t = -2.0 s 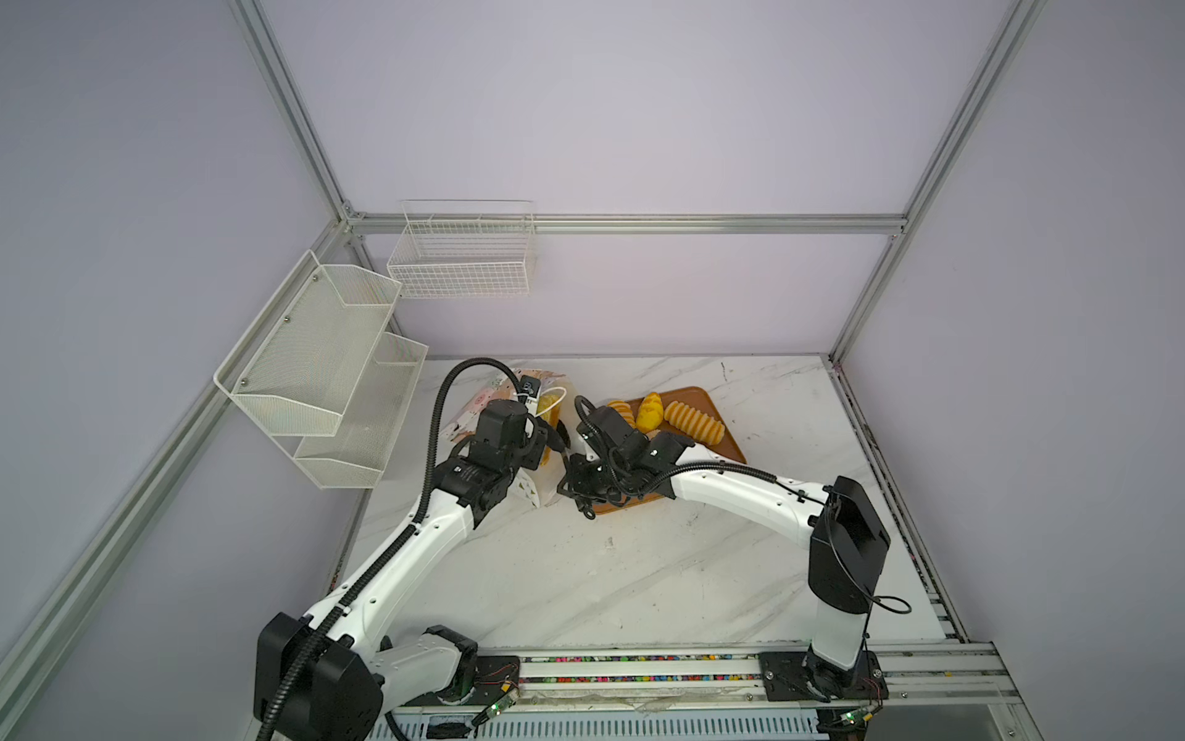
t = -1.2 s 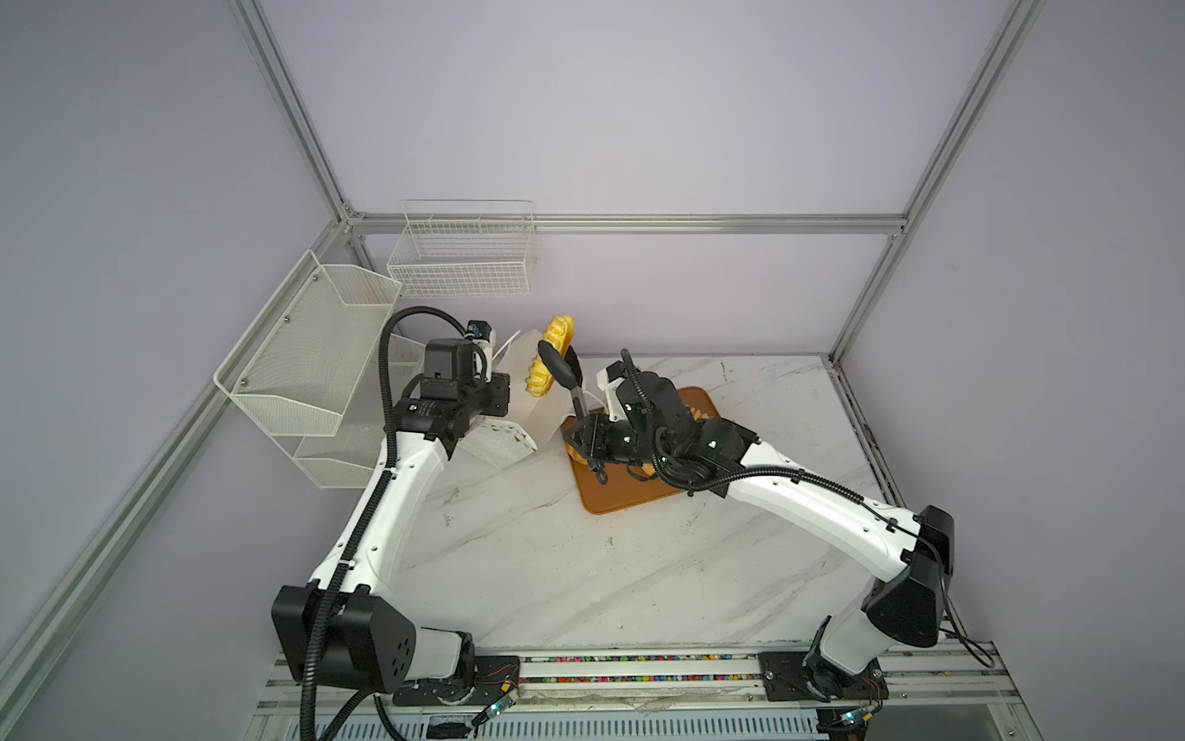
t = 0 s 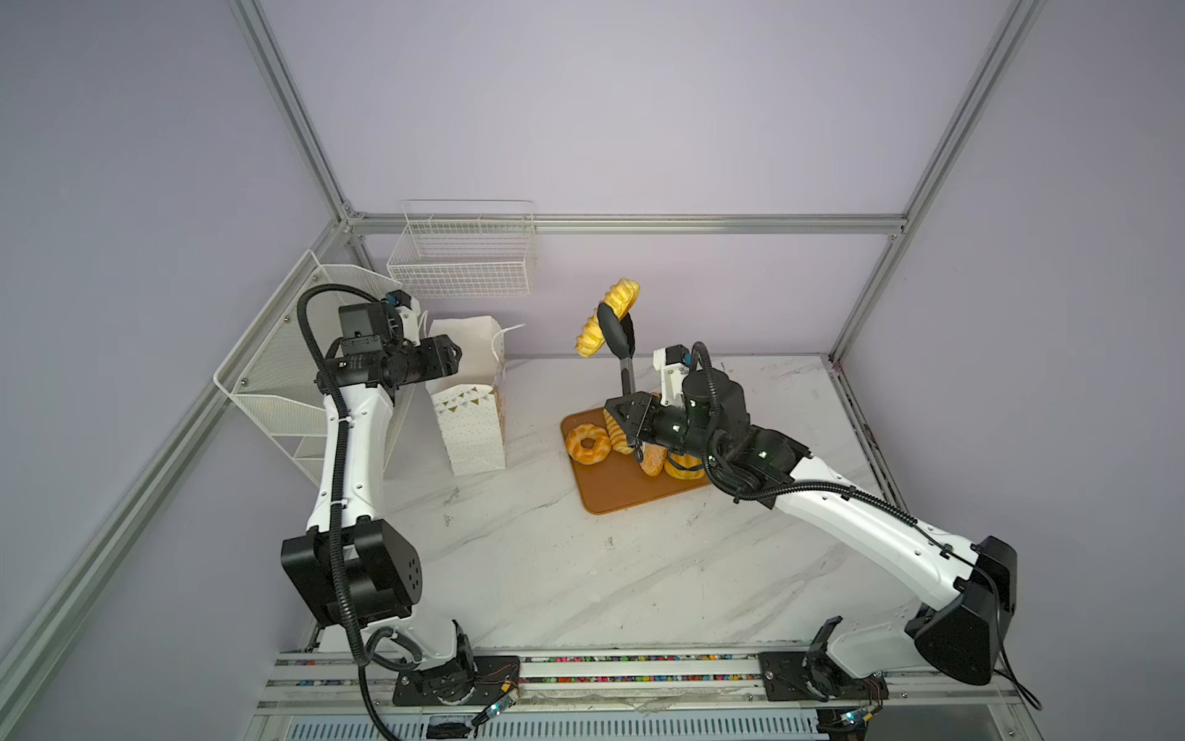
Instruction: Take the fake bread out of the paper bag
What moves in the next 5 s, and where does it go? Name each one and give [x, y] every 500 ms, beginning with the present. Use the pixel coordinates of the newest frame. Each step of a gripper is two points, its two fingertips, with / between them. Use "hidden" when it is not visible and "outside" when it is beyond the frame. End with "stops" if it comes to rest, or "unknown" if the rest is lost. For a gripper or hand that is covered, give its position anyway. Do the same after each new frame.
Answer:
long ridged yellow bread: [607, 317] [607, 346] [606, 375] [617, 434] [621, 466] [617, 465] [615, 461] [611, 471] [622, 474] [626, 476] [617, 476]
black-tipped tongs: [626, 374] [630, 401] [635, 428] [646, 480] [648, 509] [643, 506] [637, 500] [633, 511] [650, 519] [659, 523] [642, 529]
robot's left gripper: [427, 358]/[460, 350] [415, 353]/[455, 345] [441, 366]/[484, 368] [521, 421]/[555, 431] [528, 444]/[557, 453] [555, 460]/[581, 468] stops
robot's right gripper: [607, 404]/[615, 406] [604, 419]/[612, 422] [618, 457]/[625, 459] [637, 516]/[644, 518] [638, 533]/[645, 536] [636, 531]/[643, 535] [624, 524]/[630, 528] [620, 535]/[627, 539] [635, 543]/[651, 551] [651, 539]/[661, 543] [625, 560]/[635, 562]

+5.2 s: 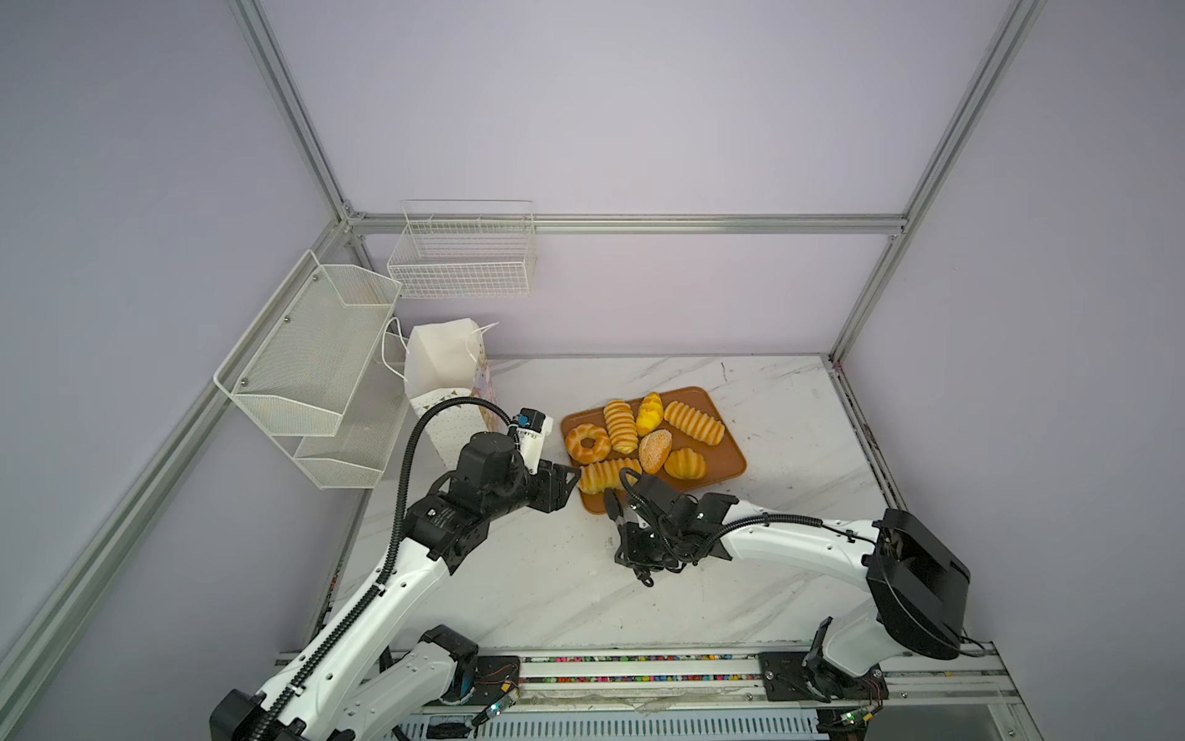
black-tipped tongs: [628, 532] [661, 486] [719, 460] [765, 451] [771, 444] [772, 441] [775, 448] stops
robot's left gripper: [553, 465]/[580, 472] [547, 464]/[577, 473] [518, 468]/[557, 476] [527, 468]/[565, 476] [525, 463]/[565, 475] [518, 461]/[560, 475] [517, 464]/[559, 479] [495, 449]/[545, 461] [452, 450]/[507, 452] [451, 465]/[502, 462] [434, 469]/[483, 459]
robot's right gripper: [616, 560]/[626, 561] [638, 514]/[647, 516] [712, 470]/[723, 472] [766, 466]/[776, 468] [766, 465]/[787, 467] [768, 463]/[794, 465] [766, 458]/[801, 461] [779, 427]/[817, 435] [778, 412]/[825, 422] [777, 435]/[823, 444] [768, 437]/[812, 445]

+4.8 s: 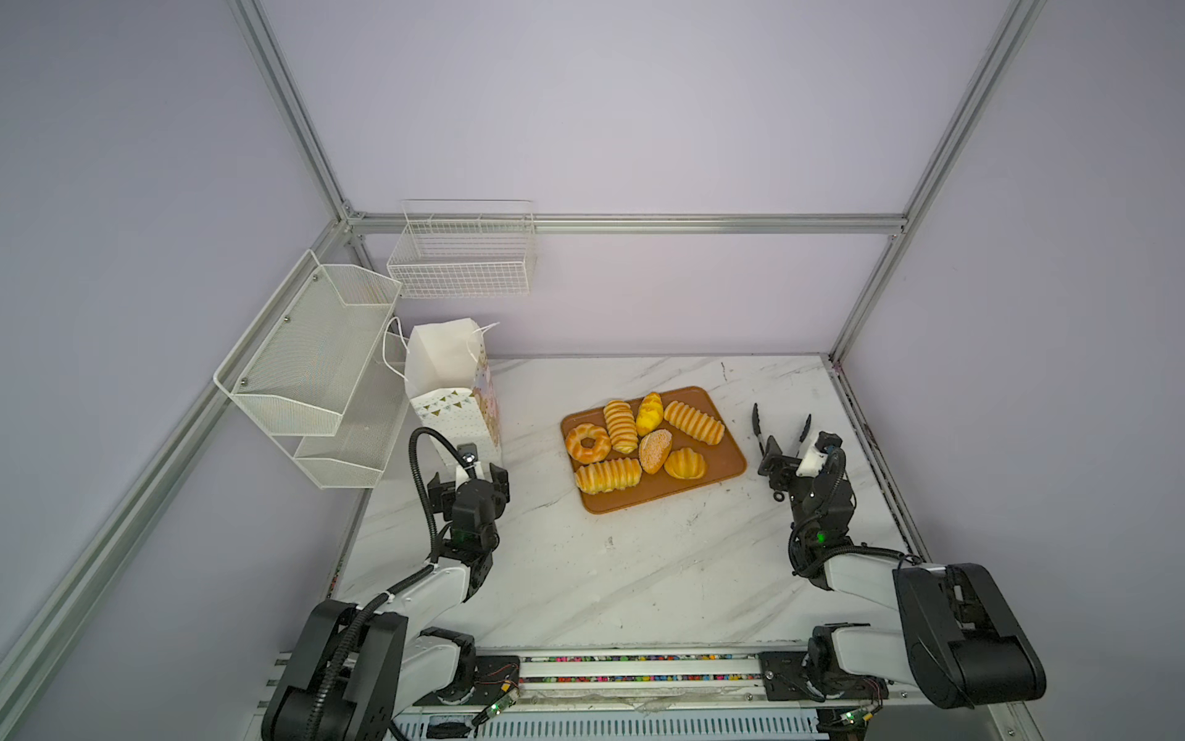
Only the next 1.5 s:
robot's right gripper: [772, 439]/[816, 447] [763, 429]/[808, 435] [752, 422]/[795, 426] [752, 421]/[795, 424]

